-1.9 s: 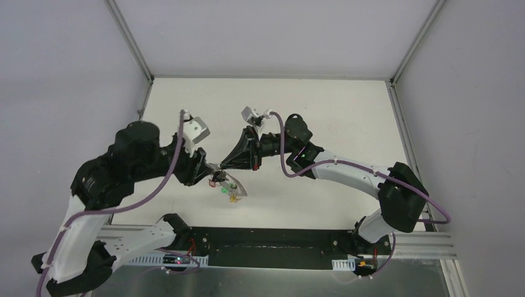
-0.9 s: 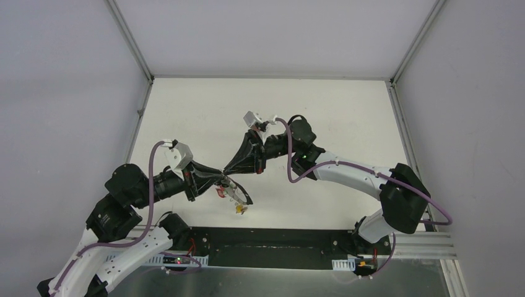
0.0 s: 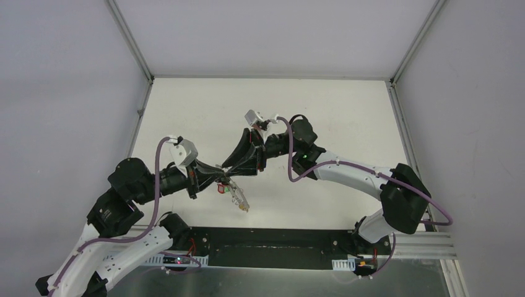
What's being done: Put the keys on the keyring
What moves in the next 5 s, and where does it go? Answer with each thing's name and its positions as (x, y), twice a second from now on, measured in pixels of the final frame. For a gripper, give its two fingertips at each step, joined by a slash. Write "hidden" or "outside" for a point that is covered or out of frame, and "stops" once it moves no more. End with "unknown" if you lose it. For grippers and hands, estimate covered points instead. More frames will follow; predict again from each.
large metal keyring with tagged keys: (235, 190) (227, 176) (230, 182) (232, 186) (233, 191) (231, 187) (230, 187) (232, 190) stops
robot's right gripper: (225, 173)/(222, 166) (231, 170)/(228, 153) (231, 165)/(230, 156) (228, 169)/(227, 165) (227, 173)/(226, 169) stops

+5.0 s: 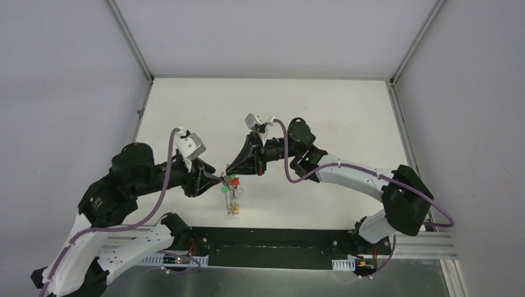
large metal keyring with tagged keys: (229, 192) (226, 193) (227, 189) (245, 189) (255, 192) (263, 194) (255, 188) stops
robot's left gripper: (218, 169)/(222, 177) (214, 174)/(216, 176) (230, 168)/(230, 169) (223, 166)/(229, 173) (220, 157)/(229, 165) (227, 153)/(240, 162) (221, 159)/(240, 164) (234, 165)/(254, 166) (247, 177)/(266, 174) (250, 189)/(264, 181) (246, 190)/(259, 180)
robot's right gripper: (225, 171)/(225, 171) (226, 171)/(226, 171) (226, 171)/(226, 171) (240, 171)/(240, 171) (273, 180)/(273, 179) (258, 171)/(258, 171) (244, 164)/(248, 156) (268, 153)/(281, 141) (283, 168)/(297, 168) (276, 180)/(286, 183) (269, 204)/(276, 206)

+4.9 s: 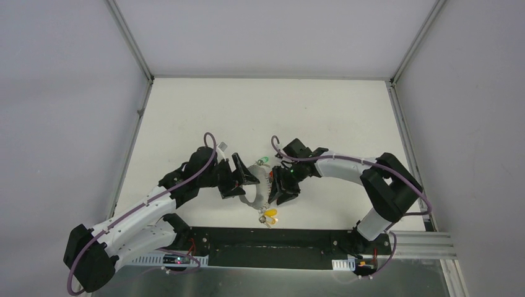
large metal keyring with tagged keys: (254, 187) (255, 187) (255, 186) (257, 183) (267, 179) (270, 184) (268, 189) (266, 187) (268, 184) (265, 180) (264, 179)
robot's left gripper: (246, 190)/(259, 180) (244, 192)/(257, 182) (243, 194)/(256, 184) (238, 182)/(252, 176) (237, 164)/(251, 166) (247, 159)/(252, 167) (252, 161)/(255, 171) (260, 169)/(262, 178) (251, 161)/(256, 173) (244, 162)/(252, 173) (239, 167)/(255, 175)
robot's right gripper: (269, 201)/(276, 203) (268, 204)/(273, 205) (268, 205)/(268, 205) (275, 193)/(276, 193) (277, 174)/(277, 174) (272, 170)/(272, 170) (267, 174)/(267, 174) (264, 174)/(264, 174) (270, 171)/(270, 171) (247, 163)/(251, 159) (261, 154)/(279, 142)

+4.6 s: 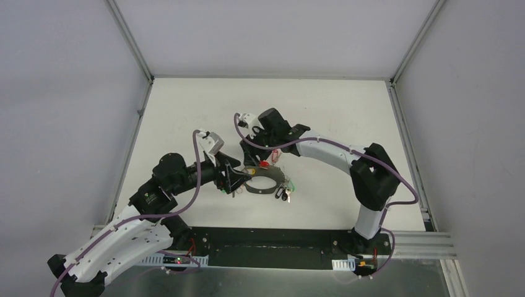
large metal keyring with tagged keys: (264, 179) (264, 179) (263, 179) (262, 179) (262, 179) (262, 179) (262, 179) (262, 179) (265, 175) (283, 164) (278, 176)
robot's left gripper: (241, 161)/(251, 174) (240, 171)/(257, 177) (241, 174)/(260, 174) (245, 171)/(259, 167) (248, 178)/(258, 175) (244, 177)/(254, 174) (243, 175)/(253, 172) (244, 172)/(253, 170) (248, 153)/(256, 157) (256, 147)/(261, 159) (263, 153)/(264, 165)
robot's right gripper: (245, 163)/(253, 154) (271, 151)/(290, 142) (290, 162)/(312, 162) (276, 159)/(291, 161) (283, 167)/(290, 169) (283, 170)/(288, 171) (284, 175)/(287, 176) (284, 177)/(284, 177) (285, 168)/(285, 168) (287, 149)/(287, 149) (277, 164)/(277, 164)

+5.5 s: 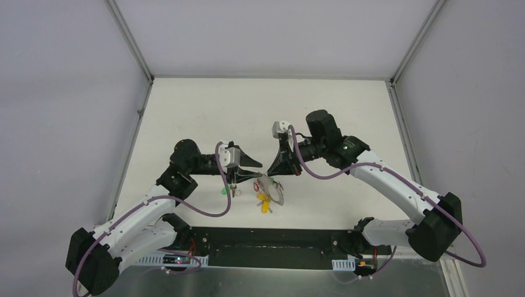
robot's left gripper: (263, 165)/(263, 173) (259, 166)/(259, 174) (259, 169)/(259, 178) (261, 172)/(262, 179) (270, 179)/(270, 180) (268, 178)/(268, 178) (262, 176)/(262, 176) (264, 174)/(264, 174) (264, 174)/(264, 174) (261, 164)/(263, 177) (265, 170)/(266, 179)
robot's right gripper: (268, 173)/(268, 173) (265, 173)/(265, 172) (266, 174)/(266, 174) (265, 171)/(265, 171) (267, 179)/(267, 179) (265, 176)/(269, 166) (271, 180)/(275, 164) (268, 178)/(268, 169) (264, 173)/(264, 173) (269, 175)/(269, 175) (270, 177)/(270, 177)

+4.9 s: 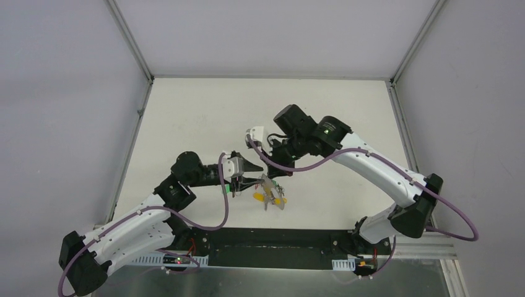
large metal keyring with tagged keys: (272, 191) (272, 195) (272, 195) (270, 193) (269, 185) (268, 179) (269, 187) (272, 186) (274, 192) (272, 191) (270, 190)
robot's left gripper: (264, 169)/(265, 178) (271, 179)/(271, 183) (273, 178)/(273, 180) (269, 176)/(269, 176) (267, 170)/(267, 170) (266, 170)/(266, 170) (263, 165)/(265, 174) (264, 166)/(266, 177) (271, 173)/(272, 177) stops

